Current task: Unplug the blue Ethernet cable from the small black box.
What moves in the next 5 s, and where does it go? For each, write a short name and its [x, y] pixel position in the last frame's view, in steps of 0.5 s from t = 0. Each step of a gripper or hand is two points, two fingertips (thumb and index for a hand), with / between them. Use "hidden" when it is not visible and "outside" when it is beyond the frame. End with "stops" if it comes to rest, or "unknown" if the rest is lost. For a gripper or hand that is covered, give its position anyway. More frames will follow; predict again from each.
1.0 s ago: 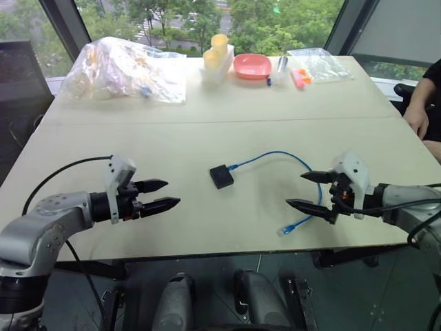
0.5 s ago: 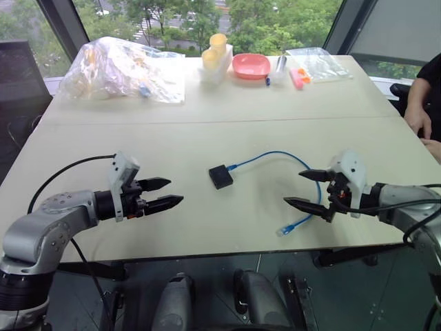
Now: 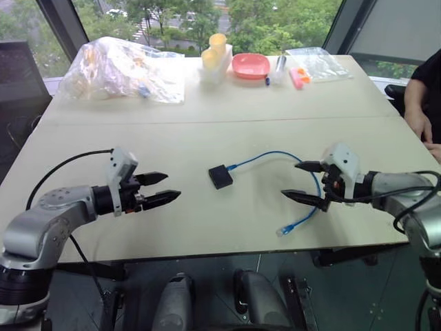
small black box: [221, 177] [221, 177] [218, 177] [212, 166] [223, 132] [233, 121] [235, 123] [233, 123] [226, 118] [227, 122] [227, 127]
blue Ethernet cable: [289, 183] [289, 183] [287, 181] [283, 176] [284, 155] [291, 150] [293, 151] [295, 150] [298, 144] [296, 145] [296, 147]
left gripper: [168, 175]/[181, 192] [175, 179]/[186, 196] [177, 185]/[191, 203] [169, 184]/[183, 201] [182, 118]/[190, 123] [218, 117]/[227, 124] [232, 118]/[234, 123] [229, 120]/[232, 123] [221, 116]/[225, 117] [222, 120]/[225, 120] [223, 125]/[225, 125]
right gripper: [294, 165]/[280, 191] [248, 150]/[248, 176] [233, 152]/[235, 177] [224, 158]/[225, 161] [236, 121]/[236, 126] [249, 112]/[248, 118] [253, 112]/[250, 122] [259, 109]/[248, 130] [249, 127]/[246, 123] [244, 120]/[240, 115] [241, 119]/[239, 115]
human hand: [430, 130]/[431, 143] outside outside outside [412, 117]/[407, 125] [413, 118]/[409, 126] [416, 121]/[414, 131] stops

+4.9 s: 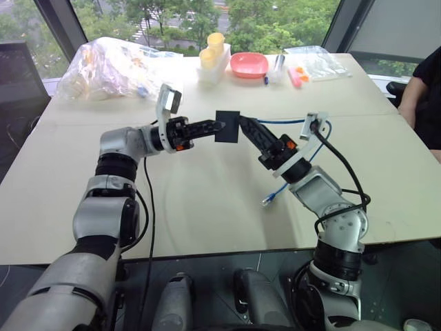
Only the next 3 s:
small black box: [227, 127] [228, 126] [224, 125] [214, 127] [229, 135] [229, 146] [220, 143]
blue Ethernet cable: [296, 148] [298, 146] [305, 147] [323, 152] [309, 157] [300, 161] [300, 161]
left gripper: [223, 126]/[225, 125] [223, 125]/[226, 124] [220, 125]/[223, 124] [212, 126]/[214, 126] [229, 132]/[232, 137] [226, 133]/[239, 145] [200, 118]/[218, 132]
right gripper: [241, 119]/[239, 115] [243, 118]/[241, 115] [255, 118]/[253, 115] [282, 119]/[280, 115] [271, 142]/[267, 139] [265, 156]/[260, 153] [266, 165]/[263, 160]

